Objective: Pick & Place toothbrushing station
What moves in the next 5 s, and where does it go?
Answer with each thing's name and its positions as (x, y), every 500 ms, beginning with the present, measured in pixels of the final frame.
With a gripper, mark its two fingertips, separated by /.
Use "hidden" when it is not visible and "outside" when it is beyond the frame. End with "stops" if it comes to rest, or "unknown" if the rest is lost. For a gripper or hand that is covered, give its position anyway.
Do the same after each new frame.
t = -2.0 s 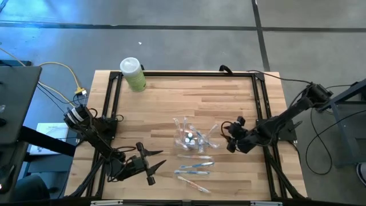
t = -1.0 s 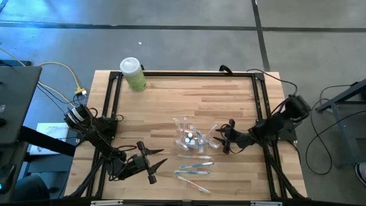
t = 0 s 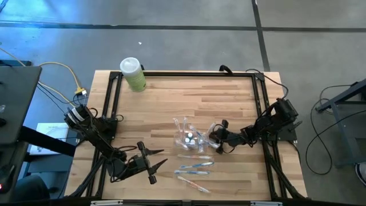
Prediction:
wrapped pale toothbrush: (206, 141) (213, 133) (220, 126) (221, 124) (216, 130) (210, 136) (205, 138) (204, 141) stops
robot's right gripper: (208, 135)/(209, 133) (213, 129)/(213, 129) (226, 121)/(226, 121) (236, 112)/(236, 112) (229, 125)/(229, 125) (216, 132)/(216, 131) (209, 135)/(209, 135) (210, 135)/(210, 134) (214, 140)/(217, 132) (229, 169)/(227, 156) (219, 166)/(218, 155)

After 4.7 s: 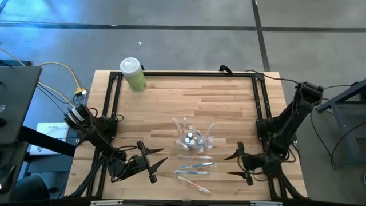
wrapped white and orange toothbrush: (195, 157) (195, 157) (195, 157) (195, 157) (197, 157) (200, 162) (201, 166) (195, 155) (191, 150) (190, 148) (187, 148)
robot's left gripper: (164, 150)/(167, 158) (164, 150)/(167, 158) (164, 150)/(167, 158) (164, 150)/(167, 158) (164, 150)/(167, 158) (164, 148)/(168, 156) (171, 160)/(172, 169) (184, 152)/(184, 161) (186, 146)/(185, 155) (186, 143)/(186, 151) (186, 147)/(186, 148)
robot's right gripper: (227, 172)/(225, 160) (215, 162)/(214, 152) (211, 163)/(210, 153) (210, 161)/(209, 154) (210, 157)/(210, 157) (214, 158)/(214, 157) (216, 168)/(216, 167) (207, 154)/(207, 153) (204, 151)/(204, 150) stops

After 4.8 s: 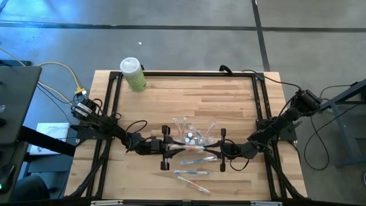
wrapped white and orange toothbrush: (189, 148) (182, 149) (176, 150) (171, 146) (170, 141) (174, 139) (176, 138) (178, 137) (181, 136) stops
robot's left gripper: (186, 145)/(186, 149) (185, 150)/(185, 150) (173, 149)/(173, 149) (175, 142)/(175, 143) (172, 141)/(172, 141) (177, 131)/(177, 131) (175, 128)/(175, 128) (178, 130)/(178, 131) (179, 132)/(180, 133) (179, 128)/(180, 134) (177, 135)/(178, 141)
robot's right gripper: (203, 149)/(203, 148) (203, 155)/(203, 147) (214, 169)/(212, 155) (218, 175)/(215, 160) (218, 175)/(215, 160) (218, 175)/(215, 160) (218, 175)/(215, 161) (216, 172)/(214, 158) stops

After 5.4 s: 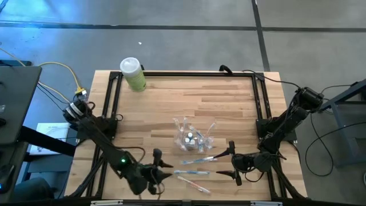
wrapped blue toothbrush: (192, 172) (192, 172) (192, 172) (192, 172) (193, 173) (188, 171) (176, 164) (165, 156) (173, 144) (174, 137) (177, 136)
robot's left gripper: (174, 166)/(173, 173) (175, 166)/(174, 172) (177, 167)/(175, 173) (178, 168)/(176, 174) (177, 168)/(176, 173) (175, 171)/(175, 171) (167, 166)/(167, 166) (165, 154)/(165, 154) (171, 141)/(171, 141) (170, 130)/(170, 131) (172, 128)/(172, 128)

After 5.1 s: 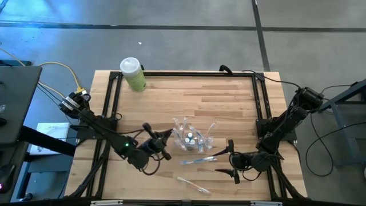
wrapped blue toothbrush: (198, 160) (198, 160) (198, 160) (198, 160) (198, 160) (198, 160) (198, 162) (197, 160) (196, 157) (200, 162) (207, 167)
robot's left gripper: (173, 129)/(173, 129) (178, 130)/(178, 130) (179, 135)/(180, 135) (178, 138)/(179, 141) (166, 140)/(169, 145) (160, 151)/(163, 156) (164, 156)/(166, 162) stops
robot's right gripper: (215, 170)/(213, 156) (215, 170)/(213, 156) (215, 170)/(213, 156) (215, 170)/(213, 156) (218, 172)/(215, 159) (222, 166)/(221, 154) (213, 158)/(214, 147) (213, 162)/(213, 151) (213, 158)/(213, 155) (217, 158)/(217, 158) (222, 164)/(222, 164)

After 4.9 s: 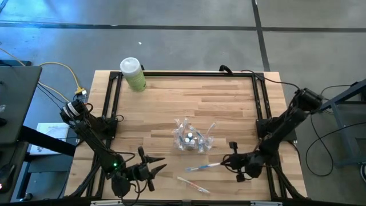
wrapped blue toothbrush: (204, 167) (217, 168) (229, 169) (237, 170) (237, 169) (237, 169) (237, 169) (238, 168) (236, 167) (228, 162) (212, 170)
robot's left gripper: (165, 158)/(167, 164) (166, 160)/(167, 165) (182, 159)/(183, 164) (184, 160)/(184, 166) (183, 161)/(183, 167) (183, 162)/(183, 167) (183, 162)/(183, 167) (182, 162)/(183, 167) (182, 162)/(182, 167) (183, 158)/(184, 163) (185, 160)/(186, 165)
robot's right gripper: (221, 164)/(221, 164) (224, 169)/(224, 169) (223, 174)/(223, 174) (224, 170)/(223, 170) (229, 176)/(226, 168) (235, 177)/(231, 165) (237, 179)/(233, 169) (237, 174)/(235, 167) (236, 169)/(235, 168) (230, 158)/(230, 157) (210, 171)/(210, 171)

